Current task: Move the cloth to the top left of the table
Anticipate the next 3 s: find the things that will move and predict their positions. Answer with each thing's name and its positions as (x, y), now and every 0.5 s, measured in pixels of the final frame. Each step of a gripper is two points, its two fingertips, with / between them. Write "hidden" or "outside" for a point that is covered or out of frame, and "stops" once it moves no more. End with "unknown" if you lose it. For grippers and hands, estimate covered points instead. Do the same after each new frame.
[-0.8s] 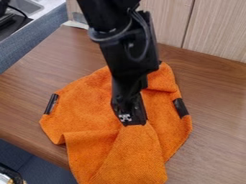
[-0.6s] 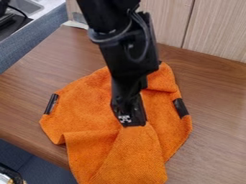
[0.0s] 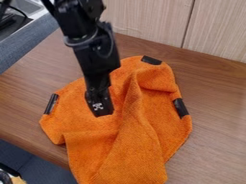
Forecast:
orange cloth: (120, 124) (120, 123) (123, 119) (124, 106) (121, 90) (116, 86) (111, 90)
black robot gripper: (105, 116)/(105, 105) (110, 121)/(110, 104) (115, 115)/(114, 98) (116, 99)/(114, 83) (113, 84)/(110, 70) (106, 82)/(104, 69) (96, 83)/(95, 71)

